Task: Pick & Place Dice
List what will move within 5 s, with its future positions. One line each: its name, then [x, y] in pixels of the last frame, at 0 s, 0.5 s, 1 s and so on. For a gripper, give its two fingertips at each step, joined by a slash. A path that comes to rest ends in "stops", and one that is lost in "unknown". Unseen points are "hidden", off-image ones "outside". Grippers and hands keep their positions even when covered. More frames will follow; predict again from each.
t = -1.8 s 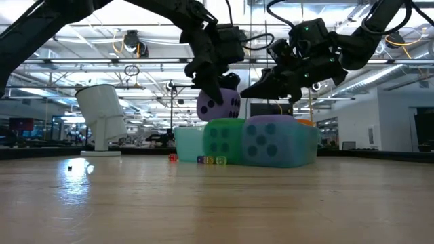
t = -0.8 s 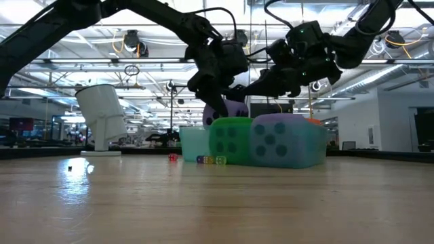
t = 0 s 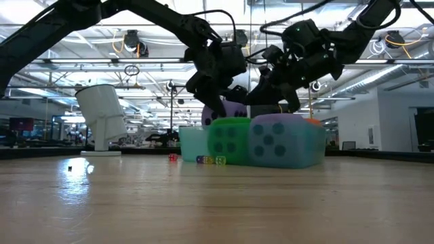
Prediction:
purple foam die: [224, 119] [225, 119] [235, 112] [269, 108] [280, 115] [291, 121] [293, 123] [288, 120] [284, 120] [283, 124] [279, 123]
translucent teal plastic bin: [252, 145] [252, 145] [266, 145] [316, 145] [335, 145] [355, 144] [360, 145] [356, 145] [352, 146] [350, 146] [337, 146]
green foam die: [232, 141] [231, 141] [246, 140] [300, 140] [323, 140] [345, 139] [349, 139] [340, 138] [333, 138] [328, 138] [312, 139]
purple foam die: [279, 140] [277, 140] [297, 140] [363, 140] [392, 139] [422, 138] [431, 138] [425, 137] [419, 137] [414, 137] [391, 138]
robot's left gripper: [245, 116]/[224, 112] [246, 115]/[223, 112] [251, 116]/[232, 110] [287, 108]/[280, 102] [305, 119]/[297, 113] [318, 117]/[308, 111] [311, 122]/[296, 117] [309, 113]/[289, 104] [310, 109]/[288, 97] [307, 113]/[282, 106] [300, 106]/[282, 112]
robot's right gripper: [241, 108]/[241, 108] [242, 108]/[242, 108] [247, 80]/[247, 80] [290, 82]/[290, 82] [308, 75]/[308, 75] [299, 95]/[299, 95] [291, 116]/[291, 116] [306, 127]/[306, 127] [310, 132]/[310, 132] [314, 136]/[314, 136] [310, 132]/[310, 132]

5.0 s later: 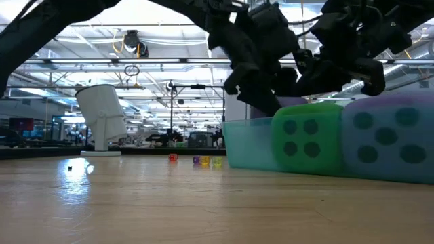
purple foam die: [279, 123] [275, 107] [277, 94] [279, 89] [276, 80] [287, 76] [298, 66] [282, 73] [270, 106] [270, 106] [273, 109]
robot's left gripper: [300, 106]/[282, 112] [297, 101]/[280, 105] [305, 90]/[286, 92] [307, 86]/[285, 86] [301, 81]/[284, 68] [311, 82]/[300, 62] [326, 63]/[319, 44] [338, 30]/[321, 4] [325, 43]/[313, 19] [262, 44]/[251, 32] [271, 83]/[271, 83]
robot's right gripper: [310, 132]/[310, 132] [304, 105]/[304, 105] [301, 86]/[301, 86] [302, 87]/[302, 87] [313, 59]/[313, 59] [328, 63]/[328, 63] [328, 68]/[328, 68] [309, 82]/[309, 82] [321, 74]/[321, 74] [321, 68]/[321, 68] [327, 88]/[327, 88]

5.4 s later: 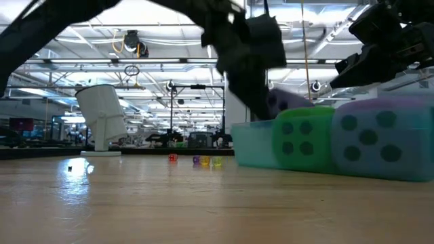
purple foam die: [286, 118] [292, 119] [292, 119] [299, 111] [301, 110] [300, 112] [300, 119] [303, 122] stops
translucent teal plastic bin: [334, 145] [340, 145] [340, 145] [350, 145] [352, 145] [352, 145] [352, 145] [354, 145] stops
green foam die: [308, 140] [308, 140] [308, 140] [312, 140] [313, 140] [310, 140] [311, 140] [313, 140] [316, 141] stops
purple foam die: [380, 138] [374, 138] [375, 138] [372, 139] [371, 140] [368, 140] [368, 140] [371, 140] [373, 140] stops
orange foam die: hidden [411, 139] [412, 139] [422, 139] [425, 140] [423, 140] [423, 140] [426, 140] stops
robot's left gripper: [267, 118]/[267, 118] [267, 83]/[266, 83] [289, 73]/[289, 73] [285, 106]/[285, 106] [286, 82]/[286, 82] [288, 81]/[288, 81] [288, 101]/[288, 101] [285, 130]/[285, 130] [284, 103]/[284, 103] [259, 33]/[259, 33] [180, 17]/[180, 17]
robot's right gripper: [327, 85]/[327, 85] [328, 83]/[328, 83] [321, 83]/[321, 83] [321, 83]/[321, 83] [316, 76]/[316, 76] [312, 90]/[312, 90] [313, 105]/[313, 105] [311, 111]/[311, 111] [310, 95]/[310, 95] [311, 87]/[311, 87] [305, 76]/[305, 76]

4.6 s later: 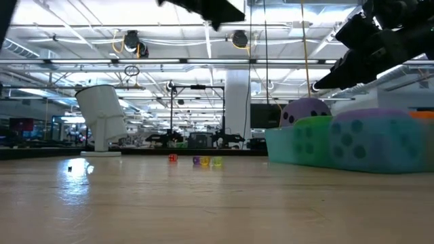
purple foam die: [306, 122] [306, 122] [306, 125] [306, 137] [310, 141] [319, 141] [328, 140] [341, 139] [346, 139] [320, 140] [282, 142]
translucent teal plastic bin: [357, 145] [357, 145] [357, 145] [357, 145] [366, 145] [381, 145] [397, 145] [416, 145] [415, 145] [377, 145] [326, 145]
green foam die: [318, 141] [318, 141] [318, 141] [318, 141] [339, 140] [366, 139] [389, 139] [415, 138] [417, 138] [372, 140] [310, 142]
purple foam die: [375, 140] [375, 140] [375, 140] [375, 140] [407, 139] [429, 138] [432, 138] [433, 138] hidden hidden [364, 141]
robot's left gripper: [244, 19]/[244, 19] [171, 25]/[171, 25] [154, 64]/[154, 63] stops
robot's right gripper: [311, 87]/[311, 87] [302, 70]/[302, 70] [294, 91]/[294, 91] [297, 129]/[297, 129] [305, 137]/[305, 137] [330, 129]/[330, 129] [307, 61]/[307, 61] outside outside [383, 146]/[383, 146] [310, 93]/[310, 93]

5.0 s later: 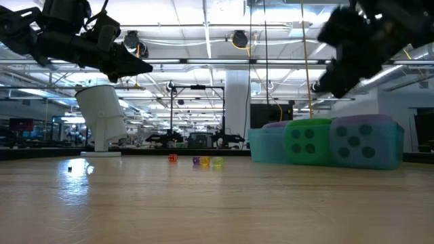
purple foam die: [282, 142] [282, 142] [282, 142] [273, 141] [264, 141] [257, 139] [254, 132] [250, 126] [246, 127] [240, 139] [239, 141]
translucent teal plastic bin: [326, 145] [326, 145] [326, 145] [315, 145] [303, 145] [296, 143] [293, 138] [291, 134] [289, 134] [285, 143] [285, 145]
green foam die: [310, 142] [310, 142] [310, 142] [302, 142] [293, 142] [288, 140] [289, 135] [289, 130] [288, 130] [282, 140] [281, 142]
purple foam die: [364, 141] [364, 141] [364, 141] [352, 141] [340, 141] [332, 140] [332, 137] [332, 135] [330, 136] [326, 141] [325, 142]
robot's left gripper: [154, 67]/[154, 66] [186, 83]/[186, 83] [214, 102]/[214, 102] [217, 126]/[217, 126] [234, 138]/[234, 138] [235, 141]/[235, 141] [240, 140]/[240, 140] [229, 122]/[229, 122] [225, 111]/[226, 111] [219, 79]/[219, 79] [180, 45]/[180, 45]
robot's right gripper: [310, 93]/[310, 93] [316, 59]/[316, 59] outside [412, 152]/[412, 152] [371, 139]/[371, 139] [343, 134]/[343, 134] [335, 139]/[335, 139] [335, 140]/[335, 140] [333, 136]/[333, 136] [326, 118]/[326, 118] [313, 68]/[313, 68]

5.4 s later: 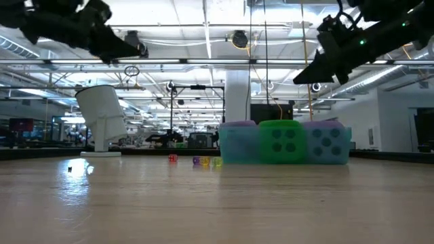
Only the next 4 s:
translucent teal plastic bin: [285, 145] [285, 145] [285, 145] [285, 145] [283, 145] [275, 146] stops
purple foam die: [325, 142] [325, 142] [325, 142] [325, 142] [323, 142] [315, 142] stops
robot's left gripper: [141, 51]/[141, 51] [131, 71]/[130, 70] [129, 83]/[129, 83] [130, 82]/[129, 82] [132, 74]/[132, 74] [133, 70]/[133, 69] [132, 74]/[132, 73] stops
robot's right gripper: [291, 83]/[291, 83] [268, 74]/[268, 74] [233, 67]/[233, 67] [228, 96]/[229, 98] [257, 151]/[257, 151] [245, 145]/[245, 145] [222, 105]/[226, 107] [209, 138]/[217, 138] [211, 153]/[220, 150]

